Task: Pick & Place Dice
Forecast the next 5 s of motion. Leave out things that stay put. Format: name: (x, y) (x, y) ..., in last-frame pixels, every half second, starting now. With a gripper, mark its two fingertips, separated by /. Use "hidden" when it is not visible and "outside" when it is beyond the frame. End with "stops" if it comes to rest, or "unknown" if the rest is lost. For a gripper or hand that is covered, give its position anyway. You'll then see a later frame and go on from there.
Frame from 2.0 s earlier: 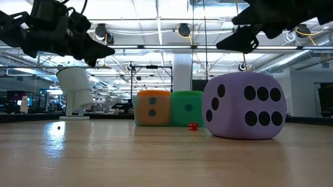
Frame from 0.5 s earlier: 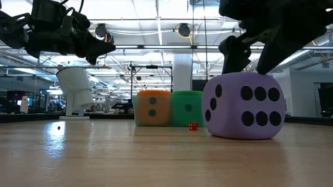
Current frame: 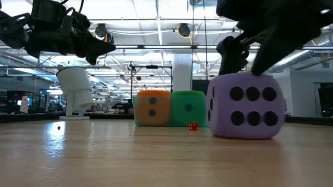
large purple foam die: (245, 105) (243, 106) (243, 106) (233, 83) (223, 60) (218, 59) (221, 82) (222, 86) stops
robot's right gripper: (244, 70)/(216, 80) (227, 60)/(214, 77) (235, 65)/(225, 80) (243, 91)/(228, 97) (227, 37)/(213, 62) (219, 53)/(216, 58) (222, 77)/(216, 75) (225, 82)/(217, 79) (221, 80)/(212, 77) (216, 76)/(208, 73) (207, 56)/(201, 56)

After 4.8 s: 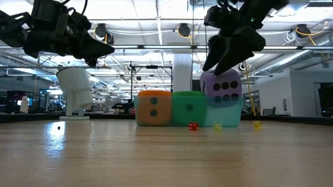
large purple foam die: (221, 88) (221, 88) (221, 88) (221, 88) (218, 96) (216, 101) stops
translucent teal bin: (188, 111) (188, 111) (188, 111) (188, 111) (183, 111) (180, 111) stops
large orange foam die: (155, 108) (155, 108) (155, 108) (155, 108) (146, 108) (141, 108) stops
large green foam die: (189, 109) (189, 109) (189, 109) (189, 109) (181, 108) (176, 108) stops
robot's left gripper: (114, 50)/(113, 49) (114, 52)/(113, 51) (114, 52)/(113, 51) (114, 53)/(114, 52) (114, 53)/(114, 52) (114, 54)/(114, 53) (115, 52)/(114, 51) (115, 50)/(115, 49) (115, 49)/(115, 48) (115, 50)/(114, 49) (109, 79)/(109, 79)
robot's right gripper: (212, 70)/(203, 68) (199, 24)/(201, 27) (204, 31)/(204, 31) (212, 63)/(212, 63) (212, 81)/(212, 81) (204, 76)/(204, 76) (206, 88)/(206, 88) (216, 108)/(216, 108) (222, 116)/(222, 116) (196, 45)/(196, 45) (207, 77)/(207, 77)

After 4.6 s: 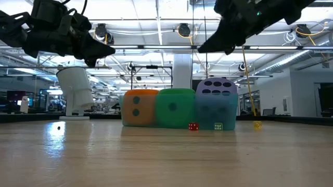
large purple foam die: (216, 102) (215, 102) (214, 102) (217, 101) (226, 100) (227, 100) (225, 100) (222, 101) (227, 100) (225, 100) (218, 100)
translucent teal bin: (180, 111) (180, 111) (180, 112) (188, 112) (194, 111) stops
small red die: (193, 126) (192, 127) (190, 127) (183, 128) (181, 128) (181, 128) (181, 128) (180, 128) (180, 128) (177, 129) (170, 129)
small clear lime die: (218, 127) (217, 127) (216, 128) (209, 130) (207, 130) (207, 130) (207, 130) (207, 130) (207, 130) (204, 131) (194, 131)
robot's left gripper: (115, 51)/(114, 50) (108, 89)/(108, 88) (121, 105)/(121, 104) (136, 111)/(136, 110) (140, 110)/(140, 109) (140, 110)/(140, 109) (142, 108)/(142, 107) stops
robot's right gripper: (197, 50)/(197, 50) (208, 73)/(208, 73) (219, 79)/(219, 79) (211, 72)/(211, 72) (207, 75)/(207, 75) (206, 64)/(206, 64) (211, 90)/(211, 90) (225, 114)/(225, 114) (201, 55)/(201, 55) (216, 63)/(216, 63) (215, 89)/(215, 89)

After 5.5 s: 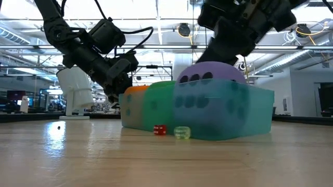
large purple foam die: (211, 99) (207, 100) (210, 100) (226, 101) (226, 102) (216, 103) (208, 104) (212, 104) (217, 105) stops
translucent teal bin: (197, 111) (197, 111) (198, 111) (200, 111) (194, 111) (183, 112) (174, 112) (177, 111) (181, 111) stops
large green foam die: (167, 107) (164, 107) (167, 107) (179, 107) (180, 107) (173, 107) (169, 107) (175, 107) (180, 107) stops
small clear lime die: (182, 132) (173, 133) stops
robot's left gripper: (143, 106)/(143, 106) (143, 106)/(143, 105) (146, 103)/(146, 102) (145, 104)/(145, 103) (146, 98)/(146, 98) (141, 102)/(141, 101) (134, 107)/(134, 107) (133, 108)/(133, 108) (132, 90)/(133, 90) (129, 73)/(129, 73) (108, 61)/(108, 61)
robot's right gripper: (224, 112)/(224, 112) (223, 120)/(223, 120) (211, 98)/(211, 98) (213, 34)/(213, 34) (302, 84)/(302, 84) (247, 118)/(247, 118) (226, 118)/(226, 118) (222, 115)/(222, 115) (227, 100)/(227, 100) (228, 60)/(228, 60) (242, 58)/(242, 58)

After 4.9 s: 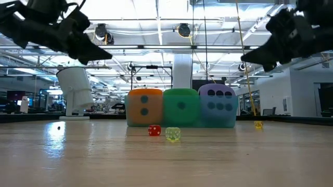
robot's left gripper: (111, 56)/(111, 56) (102, 65)/(102, 65) (98, 72)/(98, 72) (97, 71)/(97, 71) (99, 69)/(98, 68) (99, 67)/(99, 67) stops
robot's right gripper: (241, 53)/(241, 53) (244, 58)/(244, 58) (244, 59)/(244, 59) (260, 85)/(260, 86) (272, 109)/(271, 115) (267, 118)/(263, 117) (265, 127)/(259, 124) (263, 127)/(260, 126) (261, 125)/(258, 123) stops

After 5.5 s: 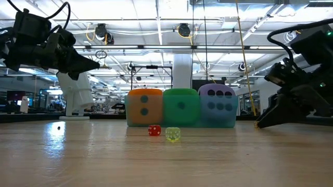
small amber yellow die: (258, 125) (253, 104) (247, 84) (241, 64) (249, 46) (244, 42) (228, 52) (207, 84) (207, 97) (202, 72) (199, 77)
robot's right gripper: (257, 124)/(255, 123) (257, 124)/(255, 123) (248, 112)/(248, 112) (240, 59)/(239, 61) (249, 39)/(248, 41) (251, 44)/(250, 45) (226, 38)/(226, 39) (203, 88)/(204, 88) (200, 101)/(202, 101) (197, 70)/(202, 74) (197, 75)/(199, 77)

